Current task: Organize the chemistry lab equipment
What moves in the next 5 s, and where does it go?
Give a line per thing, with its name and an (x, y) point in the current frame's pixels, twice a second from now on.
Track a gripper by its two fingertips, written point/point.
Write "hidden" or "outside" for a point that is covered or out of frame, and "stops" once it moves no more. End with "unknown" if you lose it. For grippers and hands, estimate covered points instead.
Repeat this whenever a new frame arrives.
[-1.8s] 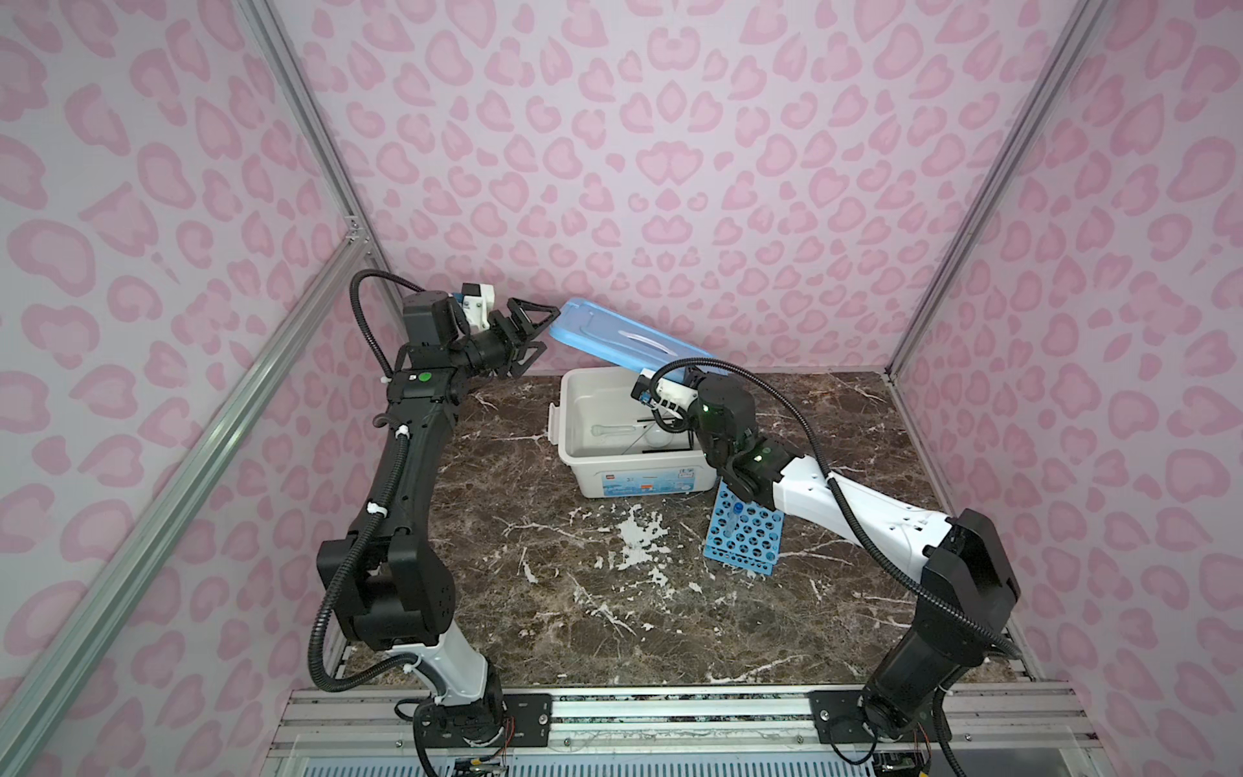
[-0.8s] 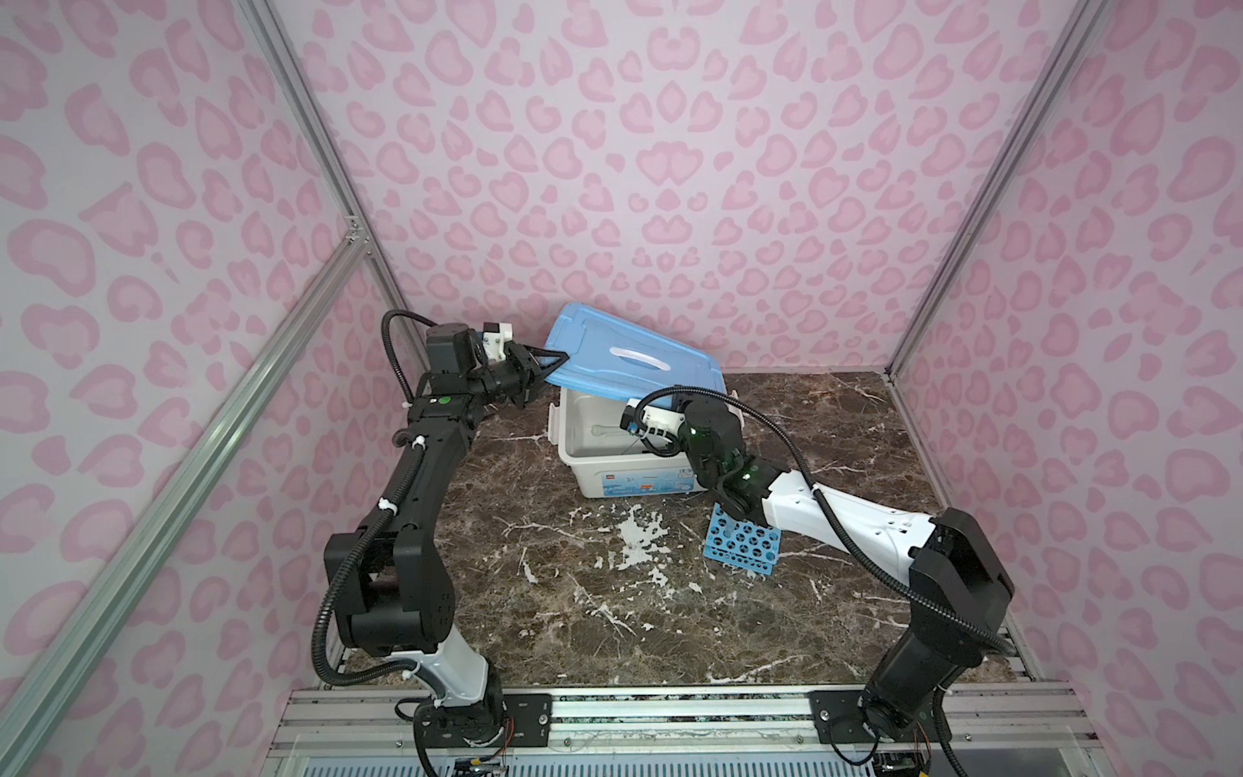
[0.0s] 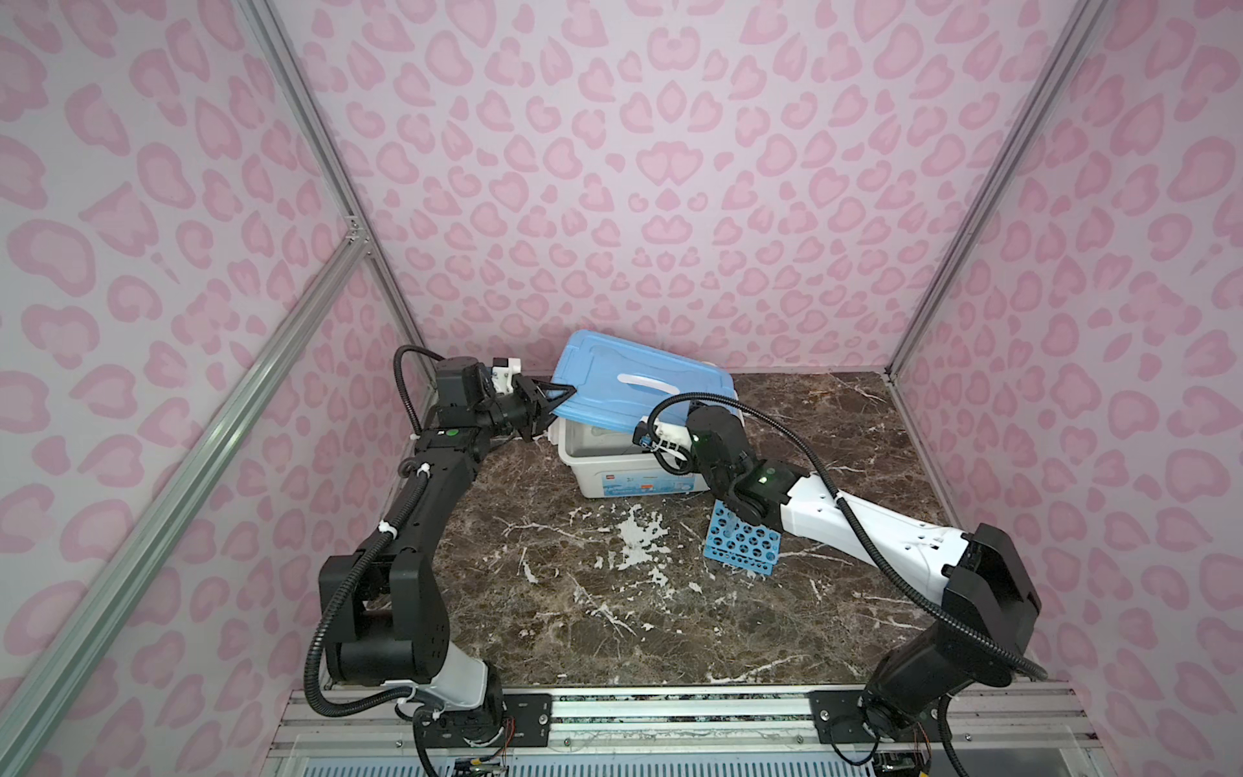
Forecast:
robot's left gripper: (571, 398)/(573, 390) (581, 396)/(583, 389) (573, 389)/(574, 382) (576, 394)/(578, 387) (580, 392)/(580, 386) (581, 395)/(582, 388) (584, 386)/(584, 380) (597, 395)/(598, 388) (594, 399)/(595, 393) (589, 408)/(590, 402) (583, 426)/(587, 417)
robot's right gripper: (688, 429)/(696, 401) (697, 439)/(706, 410) (696, 443)/(708, 411) (699, 448)/(721, 416) (739, 409)/(773, 395) (741, 412)/(770, 412) (739, 419)/(764, 424) (741, 418)/(765, 424) (729, 423)/(751, 429) (720, 424)/(738, 429) (718, 424)/(735, 429)

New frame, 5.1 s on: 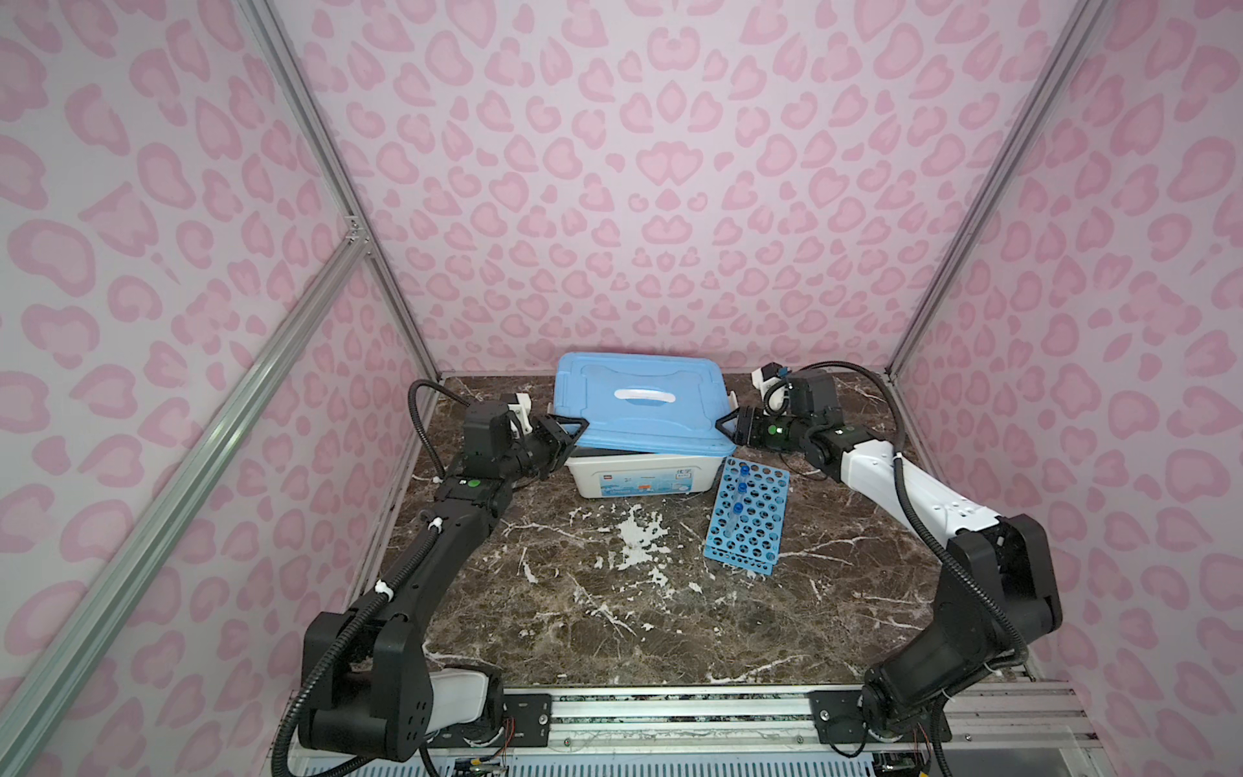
robot's left gripper: (582, 434)/(587, 422) (570, 444)/(586, 421) (547, 464)/(568, 438) (531, 457)/(557, 431) (533, 444)/(561, 418) (554, 438)/(575, 416) (557, 438)/(572, 421) (557, 429)/(571, 414) (561, 429)/(571, 422) (562, 421)/(572, 416) (559, 420)/(585, 408)
robot's right gripper: (716, 424)/(733, 429) (715, 425)/(732, 428) (718, 427)/(736, 429) (725, 408)/(751, 413) (726, 407)/(750, 417) (716, 402)/(733, 416) (714, 402)/(725, 412) (712, 399)/(726, 405) stops

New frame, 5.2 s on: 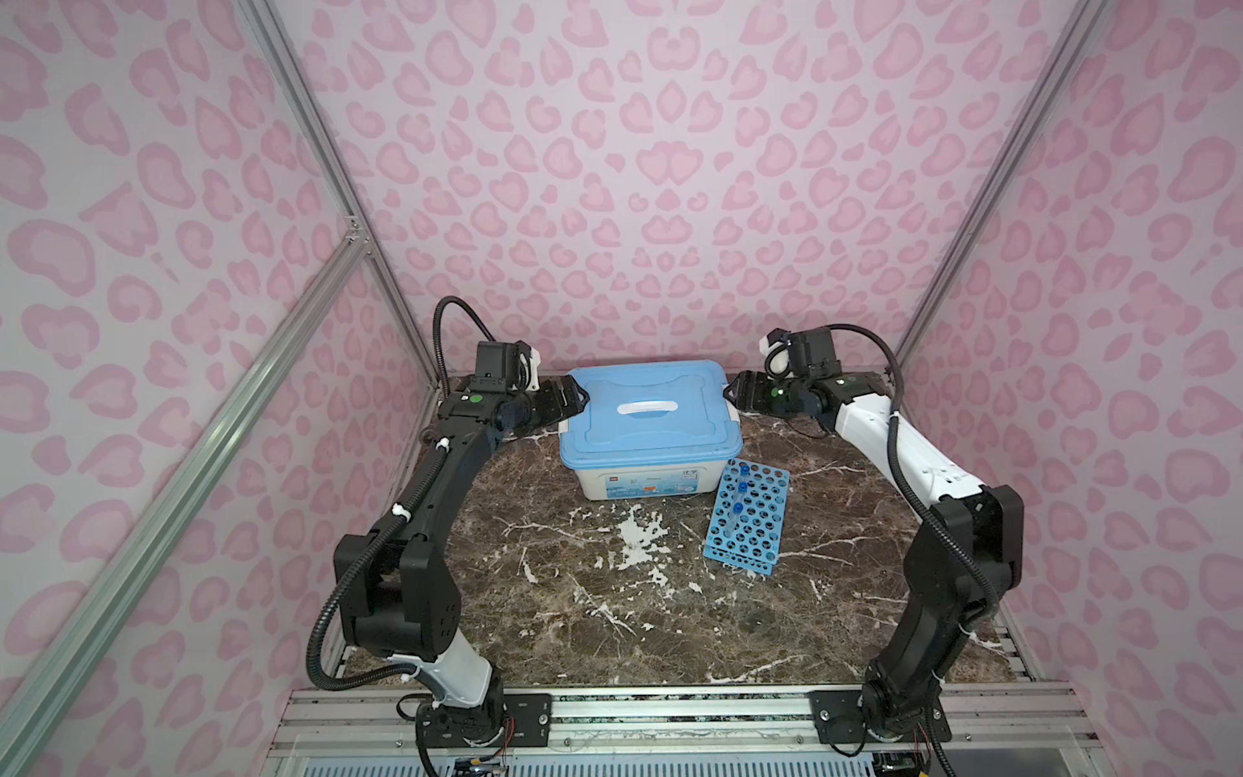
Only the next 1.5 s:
robot's left gripper: (548, 415)/(587, 397) (480, 447)/(529, 431) (457, 494)/(506, 478) (464, 483)/(512, 472)
robot's right gripper: (724, 394)/(753, 400) (813, 424)/(858, 428) (833, 479)/(880, 486) (824, 477)/(870, 482)

